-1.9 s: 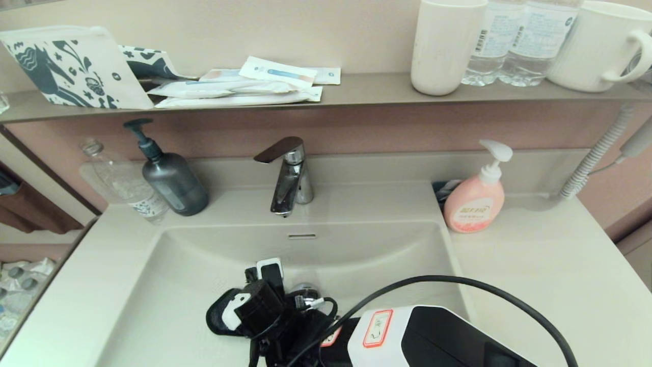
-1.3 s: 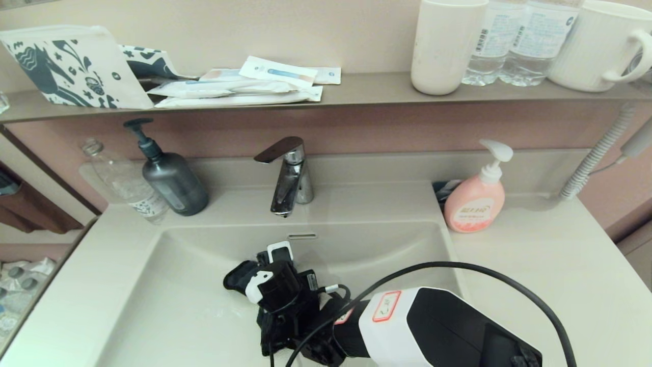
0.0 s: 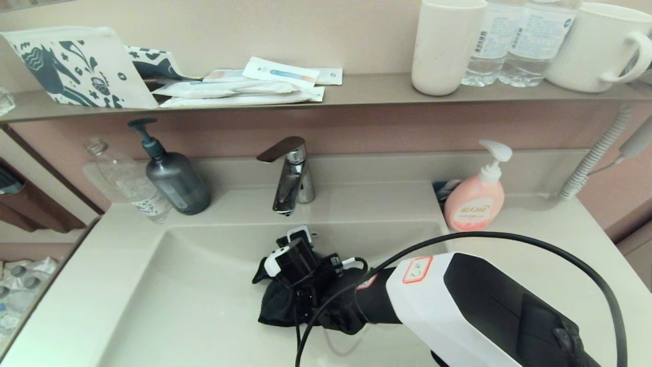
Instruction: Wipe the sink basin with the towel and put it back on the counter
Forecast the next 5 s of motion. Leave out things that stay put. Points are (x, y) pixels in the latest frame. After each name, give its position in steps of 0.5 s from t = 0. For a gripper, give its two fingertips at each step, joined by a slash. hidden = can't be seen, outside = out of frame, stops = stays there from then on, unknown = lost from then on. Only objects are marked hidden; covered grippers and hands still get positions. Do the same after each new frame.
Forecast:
dark gray towel: (289, 292) (322, 292) (355, 286) (390, 268) (426, 276) (461, 289) (549, 301) (526, 278) (455, 229) (432, 219) (410, 209)
robot's right gripper: (324, 249)/(326, 248) (353, 245)/(355, 244) (380, 235)/(382, 234) (398, 217)/(399, 216) (424, 239)/(426, 238) (482, 252)/(484, 251) (568, 258)/(571, 257) (535, 227)/(538, 227) (441, 191)/(443, 190) (381, 176)/(383, 175) (369, 196)/(371, 196)

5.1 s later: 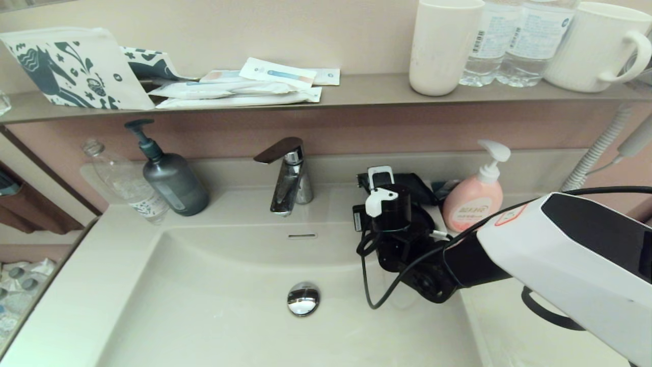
dark gray towel: (403, 206) (390, 203) (403, 202) (423, 203) (427, 205) (424, 208) (420, 211) (412, 232) (409, 265) (471, 293) (556, 321)
robot's right gripper: (368, 201)/(369, 201) (349, 201)/(350, 201) (372, 200)/(373, 199) (406, 190)/(408, 190) (374, 195)/(376, 195) (343, 197)/(345, 197) (383, 190)/(385, 190) (375, 215)/(376, 215) (395, 231)/(397, 230) (477, 246)/(479, 246) (594, 306)/(597, 305)

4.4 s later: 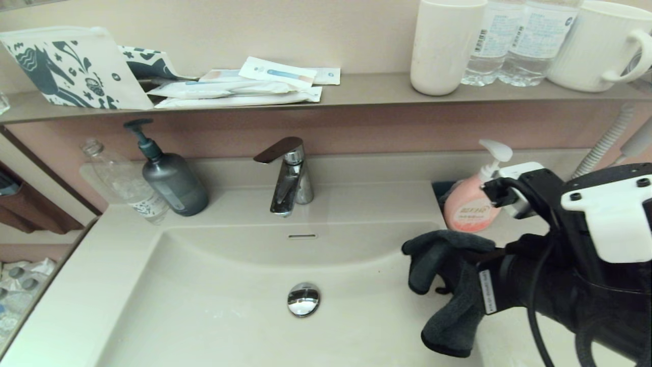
dark gray towel: (452, 287) (548, 315) (568, 347) (553, 352) (521, 338) (513, 338) (517, 350) (520, 361) (515, 355) (508, 339) (503, 320)
robot's right gripper: (456, 244)/(458, 243) (571, 284)/(574, 283) (607, 351)/(610, 350) (550, 352)/(553, 352) (490, 325)/(492, 325) (473, 337)/(475, 337) (500, 365)/(501, 365) outside (472, 337)/(474, 337) (464, 314)/(466, 314) (469, 289)/(471, 289)

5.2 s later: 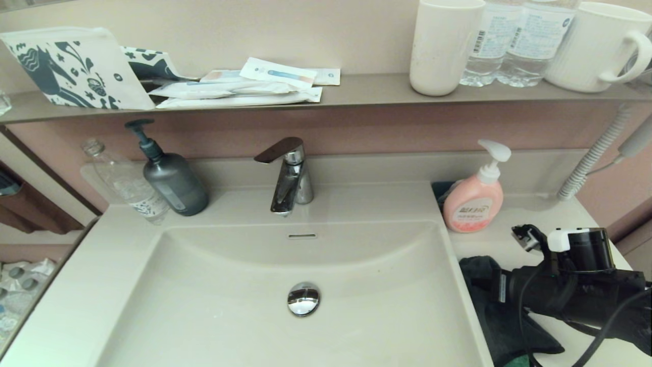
dark gray towel: (501, 312) (494, 293) (505, 280) (545, 277) (577, 287) (563, 318) (566, 326) (588, 325) (613, 315) (606, 308) (580, 305)
robot's right gripper: (470, 280)/(471, 280) (465, 258)/(467, 258) (487, 250)/(488, 250) (530, 247)/(531, 247) (565, 264)/(566, 264) (520, 313)/(521, 313) (521, 331)/(522, 331) (577, 322)/(579, 321) (601, 300)/(603, 300) (579, 308)/(581, 308) (523, 308)/(525, 308)

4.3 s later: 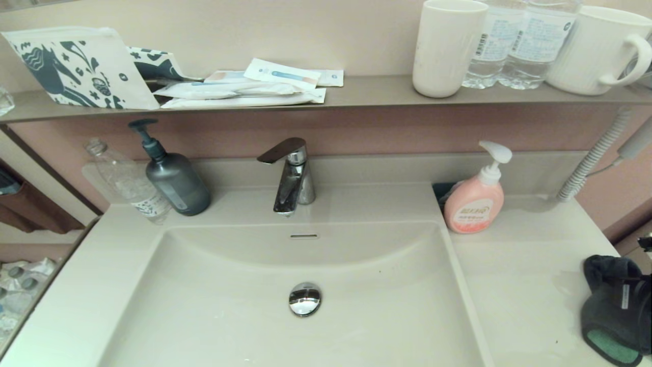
dark gray towel: (618, 310) (592, 306) (566, 303) (552, 295) (562, 278) (564, 269) (557, 274) stops
robot's right gripper: (599, 302)/(601, 302) (544, 316)/(546, 316) (521, 282)/(523, 282) (541, 252)/(542, 252) (577, 230)/(578, 230) (569, 236)/(571, 236) (533, 253)/(547, 257) (530, 276)/(567, 286) (557, 270)/(592, 279) (602, 291)/(603, 291) outside

